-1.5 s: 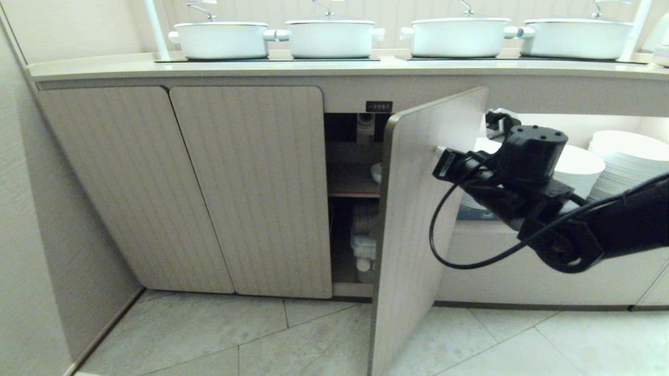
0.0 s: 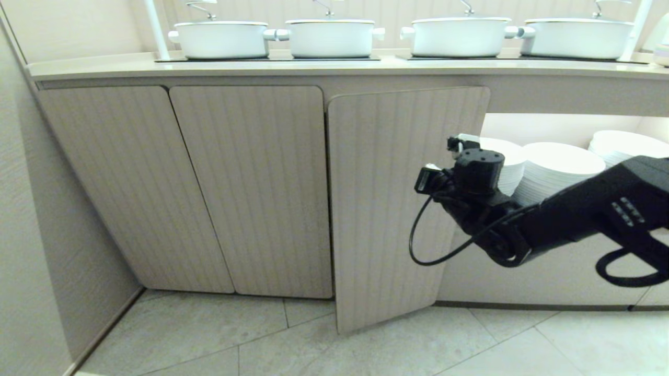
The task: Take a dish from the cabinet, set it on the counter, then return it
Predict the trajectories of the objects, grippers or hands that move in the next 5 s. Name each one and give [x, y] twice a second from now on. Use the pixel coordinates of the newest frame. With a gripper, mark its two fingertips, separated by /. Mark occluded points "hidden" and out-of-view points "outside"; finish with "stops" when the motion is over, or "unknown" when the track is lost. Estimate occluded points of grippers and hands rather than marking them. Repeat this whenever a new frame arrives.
robot's right gripper: [428, 169]/[430, 169] [465, 165]/[467, 165] [538, 185]/[540, 185] [605, 284]/[608, 284] [650, 359]/[653, 358] outside outside outside stops

